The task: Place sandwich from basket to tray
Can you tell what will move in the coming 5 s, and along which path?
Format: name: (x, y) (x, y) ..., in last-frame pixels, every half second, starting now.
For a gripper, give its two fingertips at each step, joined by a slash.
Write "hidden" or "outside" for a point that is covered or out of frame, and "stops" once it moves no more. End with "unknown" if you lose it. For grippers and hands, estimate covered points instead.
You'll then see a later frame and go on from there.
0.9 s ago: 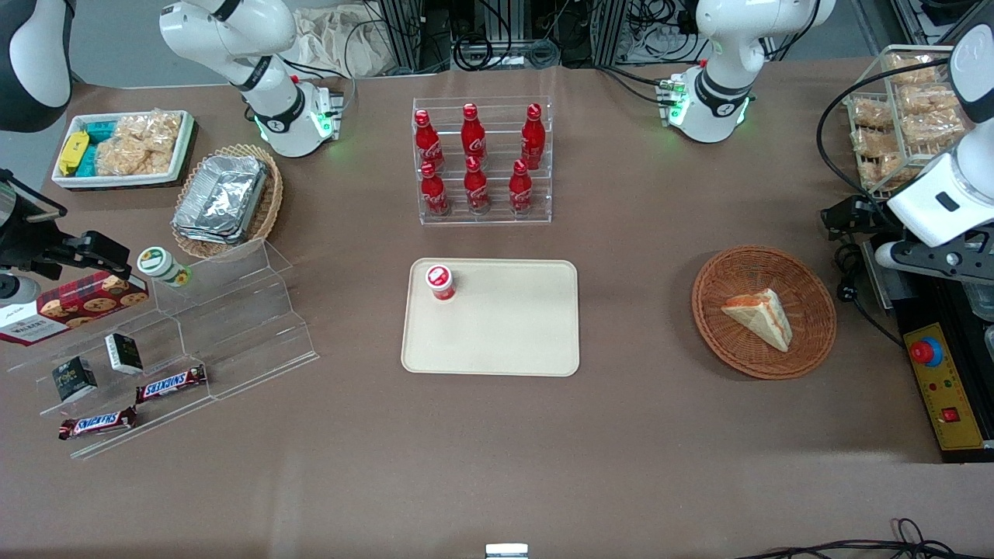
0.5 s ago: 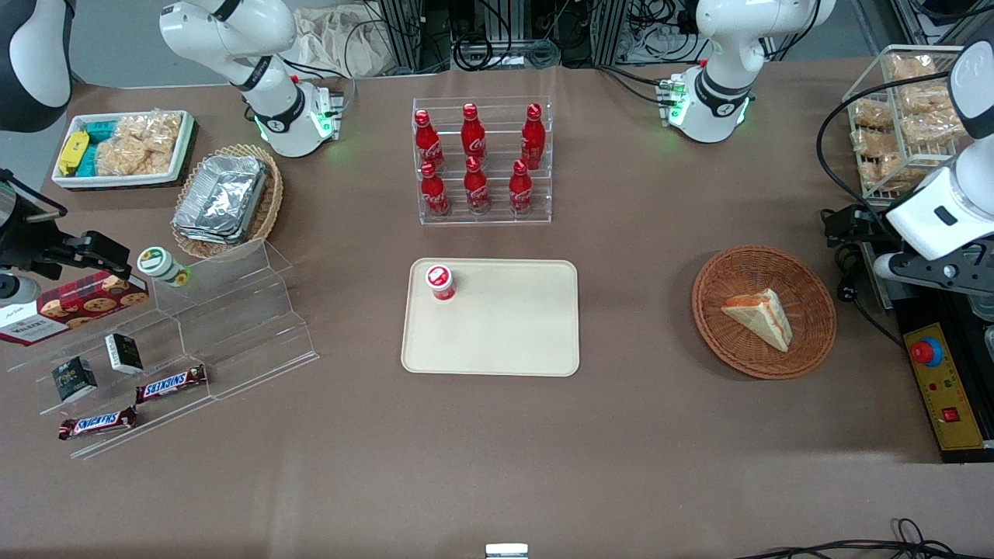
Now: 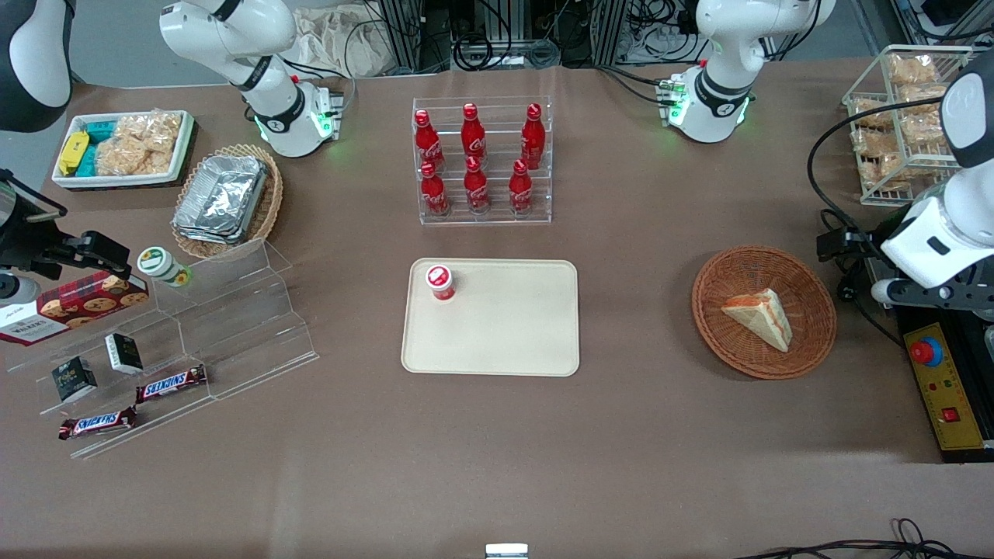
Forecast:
triangular sandwich: (760, 318) (760, 318) (760, 318) (760, 318) (760, 318) (760, 318) (762, 325) (751, 322) (734, 311) (670, 311) (586, 326)
gripper: (819, 260)/(879, 263) (797, 282)/(850, 274) (761, 305)/(803, 285) (750, 321)/(777, 293) (767, 329)/(785, 296) (758, 332)/(775, 298) (760, 327)/(768, 308) (783, 324)/(787, 317) (784, 307)/(791, 301) (675, 290)/(685, 287) (565, 311)/(574, 309)

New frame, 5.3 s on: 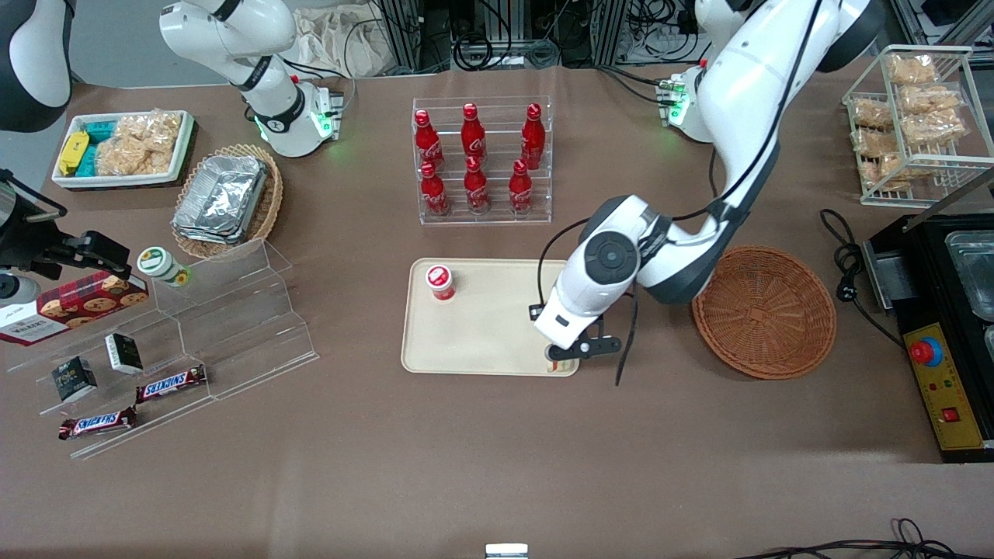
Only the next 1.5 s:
triangular sandwich: (558, 337) (536, 337) stops
gripper: (552, 325)/(561, 324) (531, 325)/(544, 324) (556, 337)/(601, 327) (654, 308)/(707, 300)

